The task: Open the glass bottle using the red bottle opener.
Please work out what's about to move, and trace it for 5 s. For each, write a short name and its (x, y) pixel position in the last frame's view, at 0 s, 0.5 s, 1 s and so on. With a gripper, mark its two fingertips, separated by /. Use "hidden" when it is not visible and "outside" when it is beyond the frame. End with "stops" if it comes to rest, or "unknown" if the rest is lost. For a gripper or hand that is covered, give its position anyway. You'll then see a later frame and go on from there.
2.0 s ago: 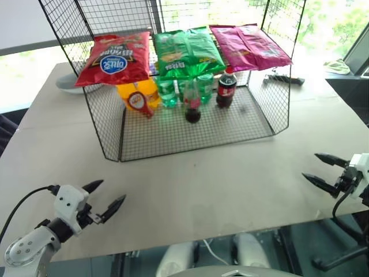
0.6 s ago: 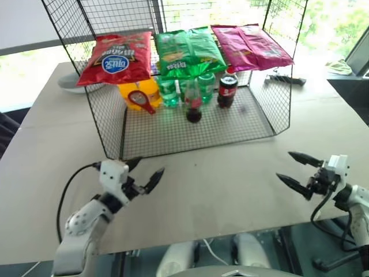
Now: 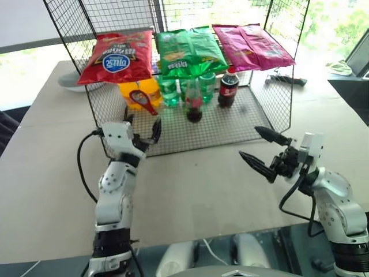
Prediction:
red bottle opener: (142, 101) (142, 101) (142, 101) (147, 101) (177, 113) (199, 124) (206, 133) (207, 137) (216, 138) (248, 123) (255, 106)
left gripper: (133, 114)/(159, 117) (133, 107)/(152, 107) (137, 101)/(145, 99) (147, 101)/(150, 101) (179, 113)/(181, 113) (199, 124)/(202, 123) (208, 133)/(210, 133) (209, 136)/(212, 137) (203, 135)/(208, 137) (175, 113)/(193, 119) (176, 98)/(199, 106)
right gripper: (254, 128)/(239, 152) (249, 126)/(233, 152) (245, 124)/(229, 151) (243, 123)/(227, 149) (236, 134)/(222, 154) (221, 147)/(212, 164) (209, 152)/(205, 162) (207, 157)/(205, 160) (214, 157)/(212, 160) (241, 136)/(239, 138) (247, 117)/(243, 118)

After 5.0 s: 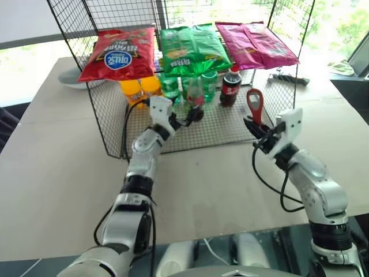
red bottle opener: (255, 106) (251, 113) (253, 111) (263, 104) (260, 104) (259, 105) (258, 104) (255, 104) (233, 110) (211, 116) (209, 120)
glass cola bottle: (195, 98) (197, 98) (201, 102) (203, 129) (200, 140) stops
metal bottle cap: hidden hidden (201, 77) (204, 103) (200, 118) (201, 117) (201, 116) (201, 117) (200, 117) stops
left gripper: (176, 98)/(199, 106) (189, 93)/(206, 97) (192, 98)/(212, 104) (197, 118)/(216, 133) (195, 126)/(214, 146) (195, 117)/(217, 136) (199, 113)/(220, 136) (197, 118)/(216, 131) (196, 118)/(214, 130) (196, 118)/(213, 128) (195, 118)/(212, 128)
right gripper: (247, 117)/(243, 118) (244, 122)/(240, 124) (246, 120)/(242, 122) (255, 114)/(251, 116) (253, 114)/(249, 116) (252, 115)/(248, 117) (251, 114)/(247, 116) (248, 112)/(244, 115) (231, 112)/(228, 117) (214, 111)/(211, 119) (216, 111)/(213, 118)

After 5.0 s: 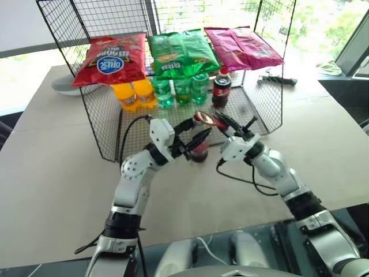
red bottle opener: (209, 120) (206, 119) (204, 120) (203, 117) (204, 117) (200, 117) (201, 117) (216, 95) (222, 96) (237, 103) (236, 145)
metal bottle cap: (198, 117) (197, 117) (195, 117) (195, 117) (197, 117) (195, 118) (194, 189) (197, 190) stops
left gripper: (195, 118)/(212, 128) (193, 118)/(209, 127) (192, 118)/(209, 127) (191, 118)/(207, 126) (191, 118)/(208, 126) (192, 119)/(211, 126) (193, 118)/(212, 126) (193, 120)/(210, 133) (191, 125)/(209, 143) (184, 138)/(199, 160) (156, 165)/(173, 184)
right gripper: (216, 111)/(213, 118) (212, 109)/(210, 114) (211, 111)/(208, 116) (209, 104)/(207, 109) (210, 103)/(208, 109) (206, 99)/(204, 104) (208, 98)/(205, 103) (224, 83)/(220, 87) (230, 86)/(226, 92) (241, 95)/(238, 103) (233, 152)/(230, 156)

